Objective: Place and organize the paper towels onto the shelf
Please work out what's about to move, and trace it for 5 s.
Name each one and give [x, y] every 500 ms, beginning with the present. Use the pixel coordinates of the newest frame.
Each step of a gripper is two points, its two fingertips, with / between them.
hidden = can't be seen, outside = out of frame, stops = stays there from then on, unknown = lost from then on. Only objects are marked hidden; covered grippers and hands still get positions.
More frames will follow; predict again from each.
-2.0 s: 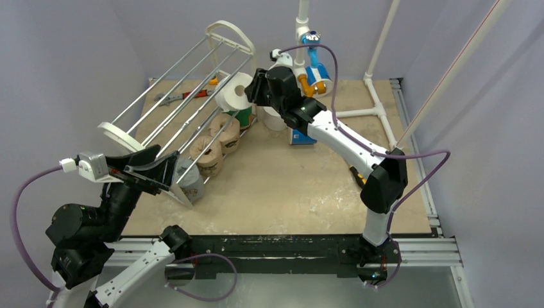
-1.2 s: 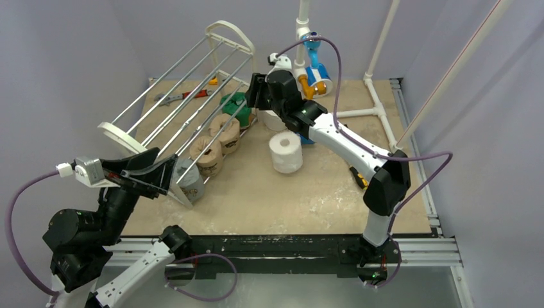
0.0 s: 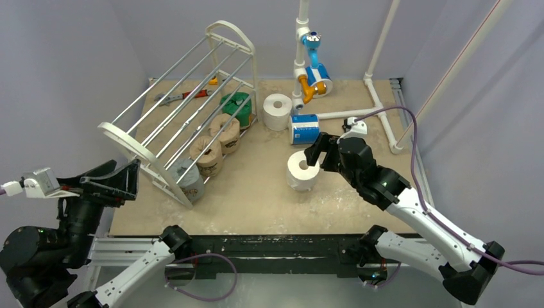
white wire shelf rack: [185, 115] [188, 115] [190, 115] [194, 114] [203, 113] [205, 112] [205, 112] [205, 112] [205, 112] [206, 112] [214, 116]
grey-wrapped paper roll: [187, 181] [191, 181] [195, 181] [201, 180] [213, 176] [216, 175] [216, 175] [216, 175] [216, 175] [217, 175] [229, 181]
brown paper roll: [207, 156] [209, 155] [212, 155] [217, 154] [226, 150] [229, 149] [229, 149] [229, 149] [229, 149] [229, 149] [240, 152]
brown paper roll: [225, 133] [227, 132] [229, 131] [233, 130] [239, 126] [241, 125] [241, 125] [241, 125] [241, 125] [241, 125] [246, 127]
green-wrapped paper roll: [236, 109] [238, 108] [239, 107] [241, 105] [245, 101] stops
robot's left gripper: [115, 160]/[138, 159] [152, 171]/[172, 170] [168, 174]/[180, 173] [185, 170]/[191, 171] [203, 167]/[212, 168] [171, 173]/[195, 177] [131, 178]/[156, 178] [119, 180]/[143, 174] [115, 180]/[140, 175] [115, 180]/[139, 175] [123, 178]/[147, 175]
robot's right gripper: [306, 150]/[328, 153] [308, 151]/[330, 154] [309, 152]/[331, 153] [310, 153]/[332, 155] [309, 155]/[330, 156] [302, 158]/[323, 156] [263, 171]/[278, 157] [217, 180]/[230, 162] [192, 168]/[205, 152] [195, 163]/[200, 158] [215, 168]/[218, 163]

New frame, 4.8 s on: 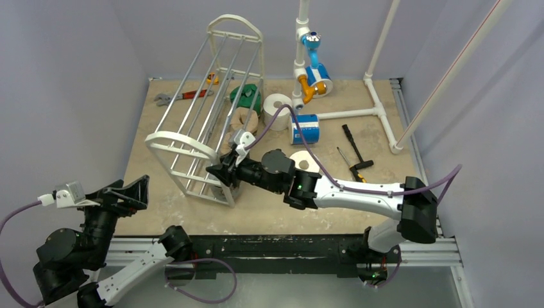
white wire shelf rack: [210, 115] [222, 119] [229, 122] stops
white paper roll: [303, 170] [303, 170] [303, 170] [303, 170] [303, 170] [304, 170] [308, 165] [301, 126] [276, 103] [259, 77] [252, 83]
grey-wrapped paper roll: [224, 179] [241, 185] [251, 188] stops
brown paper roll: [235, 151] [248, 154] [256, 157] stops
brown paper roll: [244, 126] [252, 128] stops
robot's left gripper: [121, 179]/[145, 175] [137, 175]/[161, 174] [159, 168]/[184, 170] [157, 167]/[182, 168] [150, 173]/[174, 168] [150, 175]/[174, 169] [151, 175]/[175, 170] [152, 175]/[176, 170] [154, 173]/[179, 168] [156, 171]/[181, 165] [157, 169]/[183, 164]
robot's right gripper: [207, 167]/[211, 161] [235, 173]/[238, 167] [250, 177]/[259, 164] [283, 165]/[306, 152] [308, 156]/[330, 160] [306, 163]/[324, 166] [316, 159]/[326, 160] [316, 110]/[326, 111] [288, 99]/[298, 98] [276, 71]/[286, 70] [264, 77]/[274, 77]

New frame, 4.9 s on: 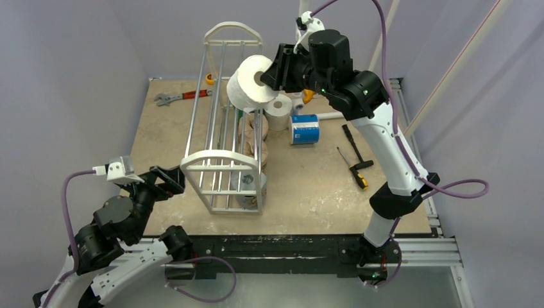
robot's left gripper: [157, 169]/[183, 164] [157, 169]/[183, 164] [157, 169]/[183, 164] [157, 169]/[182, 164] [150, 172]/[176, 166] [150, 174]/[176, 168] [159, 176]/[185, 171] [158, 177]/[184, 172] [160, 178]/[185, 173] [163, 178]/[189, 174] [166, 178]/[192, 174]
robot's right gripper: [264, 77]/[274, 77] [262, 77]/[272, 77] [257, 73]/[272, 73] [254, 73]/[275, 73] [304, 104]/[330, 103] [310, 137]/[334, 143] [318, 135]/[337, 145] [315, 119]/[326, 127] [307, 123]/[317, 129] [305, 137]/[316, 142] [303, 139]/[316, 146]

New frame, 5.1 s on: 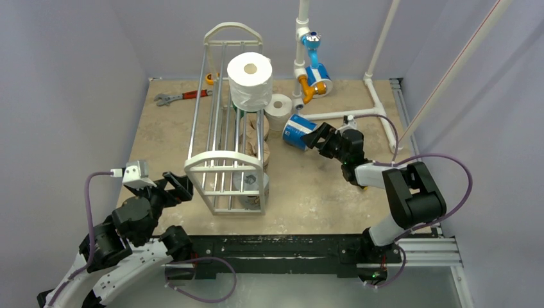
blue-wrapped paper roll: [300, 133] [299, 132] [301, 135] [308, 159] [316, 181] [316, 181] [316, 181] [318, 181] [303, 153] [287, 141] [280, 137]
robot's left gripper: [166, 179]/[192, 174] [159, 182]/[184, 177] [154, 184]/[180, 178] [156, 184]/[181, 178] [163, 183]/[187, 178] [166, 183]/[190, 178] stops
robot's right gripper: [302, 136]/[315, 144] [300, 128]/[312, 135] [303, 132]/[310, 135] [307, 148]/[318, 148] [305, 181]/[323, 175] [323, 159]/[347, 161] [322, 176]/[341, 182] [322, 177]/[333, 181] [313, 147]/[324, 149] [288, 137]/[299, 139] [283, 131]/[295, 133]

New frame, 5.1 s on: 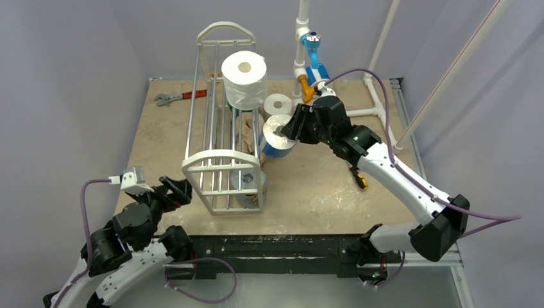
blue-wrapped paper roll: [279, 136] [263, 131] [256, 132] [253, 134] stops
robot's left gripper: [168, 184]/[191, 178] [168, 184]/[192, 178] [168, 184]/[192, 178] [168, 185]/[191, 179] [168, 185]/[191, 179] [165, 186]/[188, 179] [163, 186]/[187, 179] [155, 186]/[179, 178] [150, 182]/[177, 173] [149, 179]/[176, 168] [146, 178]/[173, 166]
robot's right gripper: [283, 130]/[294, 132] [272, 124]/[283, 126] [262, 126]/[272, 128] [257, 125]/[271, 128] [257, 124]/[276, 128] [316, 128]/[336, 135] [331, 124]/[343, 140] [331, 85]/[338, 100] [321, 85]/[324, 98] [320, 81]/[322, 94] [317, 79]/[317, 91]

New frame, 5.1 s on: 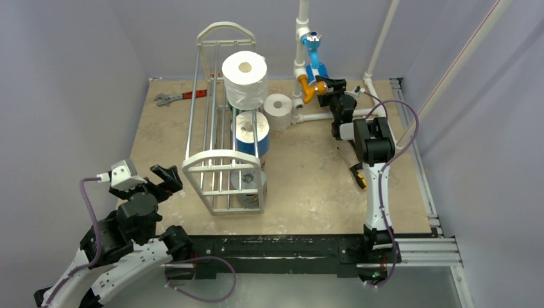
blue-wrapped paper roll: [317, 77] [317, 76] [319, 81] [325, 92] [326, 114] [315, 152] [307, 184] [310, 184] [310, 184] [307, 169] [298, 160]
robot's left gripper: [146, 178]/[173, 166] [146, 178]/[174, 166] [147, 179]/[174, 167] [145, 187]/[166, 174] [156, 186]/[177, 175] [170, 185]/[191, 176] [168, 187]/[189, 177] stops
robot's right gripper: [317, 76]/[317, 88] [317, 73]/[317, 85] [318, 79]/[318, 84] [327, 87]/[328, 93] [328, 121]/[333, 126] [298, 171]/[307, 169] [289, 186]/[313, 177] [317, 171]/[342, 175] [314, 178]/[332, 183] [317, 180]/[328, 182] [305, 151]/[315, 151]

